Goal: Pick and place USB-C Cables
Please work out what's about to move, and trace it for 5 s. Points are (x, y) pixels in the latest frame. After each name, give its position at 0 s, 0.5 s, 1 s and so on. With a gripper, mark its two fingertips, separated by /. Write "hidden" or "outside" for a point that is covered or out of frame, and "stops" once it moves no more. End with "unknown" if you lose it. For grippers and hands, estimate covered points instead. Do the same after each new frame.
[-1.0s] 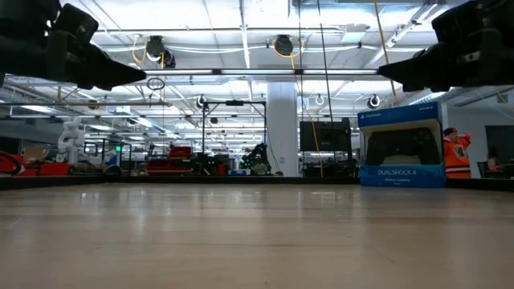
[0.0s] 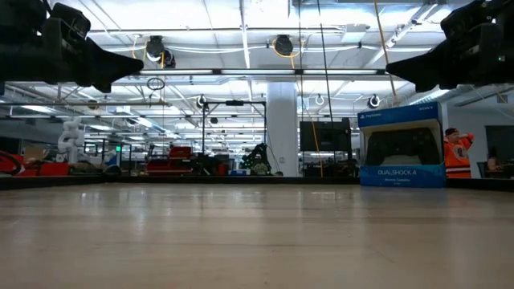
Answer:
robot's left gripper: (143, 65)/(143, 65) (143, 68)/(143, 68) (143, 76)/(143, 75) (143, 74)/(142, 74) (143, 74)/(142, 74) (142, 73)/(141, 73) (140, 83)/(140, 83) (129, 53)/(129, 53) (120, 72)/(120, 71) (118, 76)/(118, 76) (117, 64)/(116, 64)
robot's right gripper: (378, 74)/(378, 74) (383, 78)/(383, 78) (387, 86)/(387, 86) (386, 86)/(386, 86) (393, 87)/(393, 87) (391, 78)/(391, 78) stops

